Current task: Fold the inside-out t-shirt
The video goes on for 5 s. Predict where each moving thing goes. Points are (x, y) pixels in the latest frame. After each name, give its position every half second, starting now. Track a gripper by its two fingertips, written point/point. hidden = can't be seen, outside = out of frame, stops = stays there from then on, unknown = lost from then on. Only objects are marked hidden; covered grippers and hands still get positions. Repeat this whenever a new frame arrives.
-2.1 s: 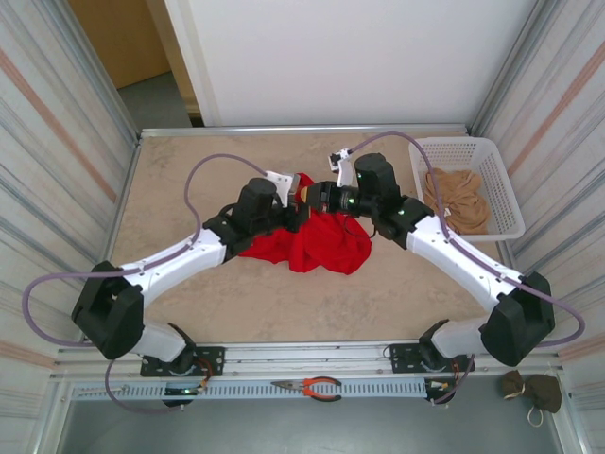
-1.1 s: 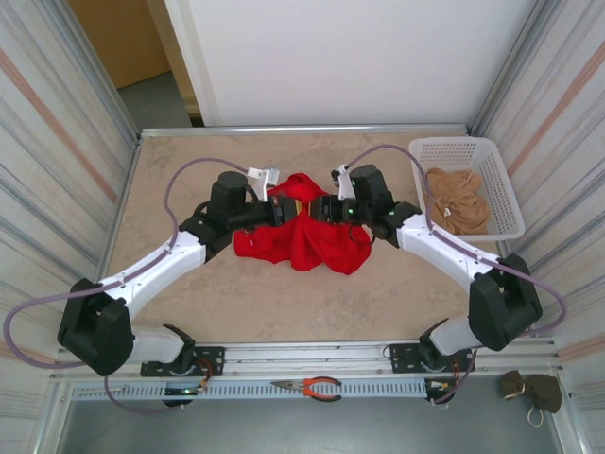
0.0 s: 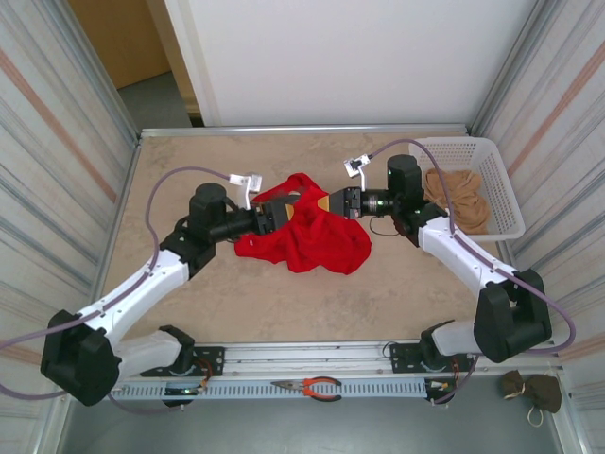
robot's left gripper: (284, 209)/(293, 211) (288, 215)/(298, 215) (295, 226)/(306, 225) (301, 225)/(311, 223) (307, 213)/(307, 213) (290, 226)/(291, 226) (289, 251)/(289, 251) (287, 257)/(287, 257) (286, 257)/(287, 257) (278, 245)/(292, 244) (279, 220)/(295, 225)
robot's right gripper: (319, 202)/(319, 202) (320, 205)/(320, 205) (320, 205)/(320, 205) (320, 205)/(320, 205) (322, 210)/(322, 210) (338, 215)/(345, 219) (316, 244)/(330, 244) (290, 234)/(306, 231) (304, 233)/(304, 233) (320, 201)/(321, 201) (329, 209)/(329, 209)

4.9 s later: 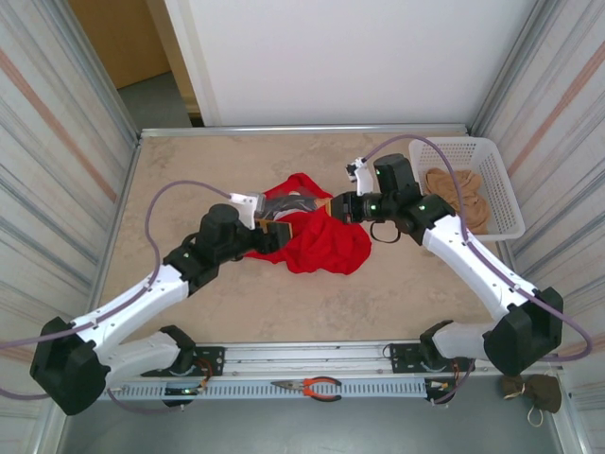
robot's left gripper: (274, 224)/(291, 228) (300, 225)/(315, 231) (304, 234)/(314, 238) (305, 239)/(314, 243) (303, 226)/(303, 226) (294, 220)/(295, 220) (294, 221)/(309, 229) (319, 225)/(330, 234) (318, 221)/(318, 221) (298, 210)/(298, 210) (297, 212)/(297, 212)
robot's right gripper: (328, 207)/(328, 207) (329, 213)/(329, 213) (330, 213)/(330, 213) (330, 213)/(330, 213) (342, 216)/(342, 216) (347, 211)/(347, 211) (337, 215)/(337, 215) (339, 214)/(339, 214) (343, 213)/(343, 213) (322, 225)/(329, 224) (309, 228)/(316, 227)

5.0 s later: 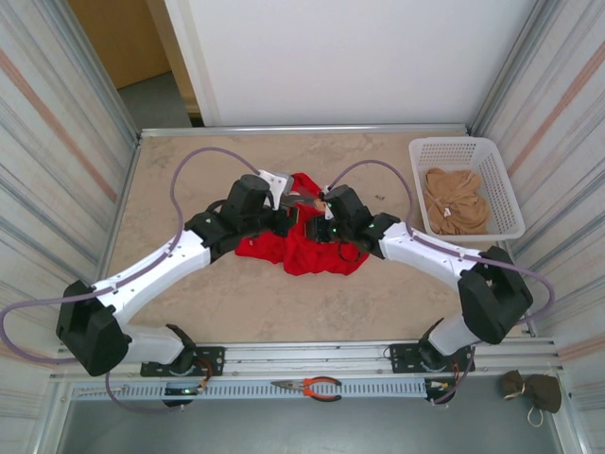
red t-shirt: (305, 230) (305, 230) (304, 229) (304, 229) (304, 229) (311, 220) (322, 214) (329, 205) (337, 179) (303, 194) (289, 228)
robot's left gripper: (297, 212)/(297, 212) (297, 216)/(297, 216) (284, 213)/(284, 213) (279, 212)/(280, 212) (291, 217)/(291, 217) (279, 205)/(294, 206) (273, 237)/(293, 242) (298, 234)/(319, 245) (275, 180)/(275, 180) (238, 141)/(239, 141) (239, 178)/(260, 177)
robot's right gripper: (309, 228)/(316, 227) (314, 224)/(323, 223) (317, 213)/(317, 213) (331, 221)/(332, 221) (298, 240)/(318, 234) (320, 208)/(320, 208) (347, 172)/(347, 172) (348, 176)/(348, 176) (381, 133)/(382, 133) (369, 126)/(369, 127) (339, 201)/(357, 209)

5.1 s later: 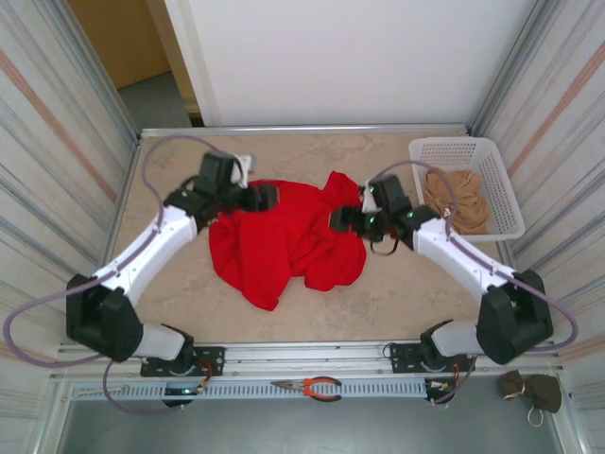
red t-shirt: (287, 236) (289, 234) (289, 227) (293, 221) (298, 227) (298, 225) (311, 228) (332, 242) (330, 248) (330, 247) (327, 244)
robot's left gripper: (254, 195)/(275, 196) (272, 264)/(296, 269) (251, 228)/(252, 228) (215, 195)/(216, 195) (261, 214)/(281, 217) (316, 238)/(334, 252) (315, 211)/(315, 211) (309, 212)/(309, 212) (306, 224)/(307, 224) (306, 221)/(306, 221) (272, 213)/(272, 213)
robot's right gripper: (332, 223)/(352, 229) (318, 278)/(342, 280) (361, 232)/(362, 232) (381, 219)/(381, 219) (370, 215)/(370, 215) (363, 211)/(364, 211) (378, 201)/(378, 201) (362, 185)/(377, 192) (329, 225)/(351, 226) (326, 239)/(342, 239) (330, 208)/(331, 208)

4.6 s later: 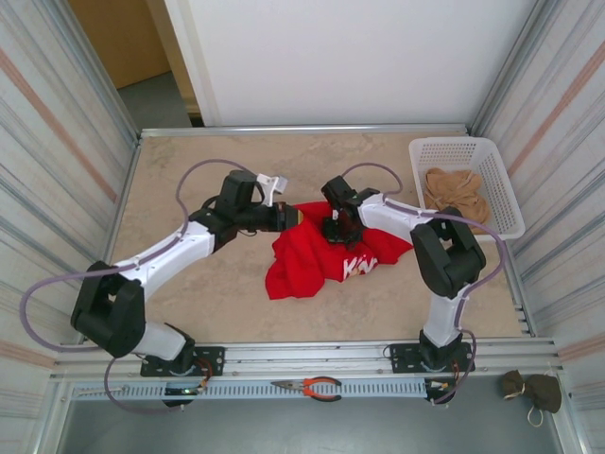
red t-shirt: (330, 247) (326, 243) (322, 239) (320, 237) (320, 237) (321, 238) (321, 238) (322, 238) (325, 242) (331, 253) (331, 253)
robot's left gripper: (302, 218)/(302, 218) (276, 218)/(277, 218) (271, 211)/(286, 209) (297, 209)/(315, 212) (316, 212)/(323, 214) (324, 198)/(325, 198) (319, 208)/(331, 214) (333, 221)/(333, 221) (333, 208)/(334, 208) (321, 256)/(335, 266) (343, 266)/(356, 282)
robot's right gripper: (330, 239)/(335, 239) (327, 212)/(328, 212) (332, 207)/(333, 207) (332, 207)/(333, 207) (333, 207)/(333, 207) (344, 205)/(344, 205) (344, 205)/(344, 205) (343, 205)/(344, 205) (351, 204)/(362, 212) (371, 218)/(386, 227) (366, 261)/(384, 268)

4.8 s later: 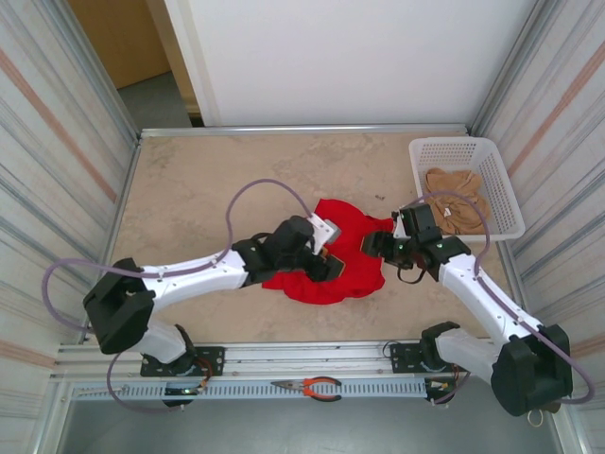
red t-shirt: (332, 253) (331, 253) (329, 253) (328, 253) (326, 252) (323, 250) (321, 248) stops
robot's left gripper: (328, 253)/(342, 266) (340, 268)/(353, 285) (347, 257)/(360, 275) (347, 256)/(348, 256) (334, 232)/(334, 232) (331, 229)/(332, 229) (311, 218)/(312, 218) (303, 224)/(314, 228) (294, 218)/(311, 225) (309, 212)/(326, 221) (332, 216)/(332, 216)
robot's right gripper: (365, 247)/(383, 253) (371, 259)/(371, 259) (360, 230)/(360, 230) (356, 220)/(358, 221) (359, 223)/(377, 231) (339, 247)/(361, 252) (348, 231)/(348, 231) (330, 207)/(330, 207) (335, 210)/(336, 210) (336, 211)/(336, 211) (338, 215)/(338, 215)

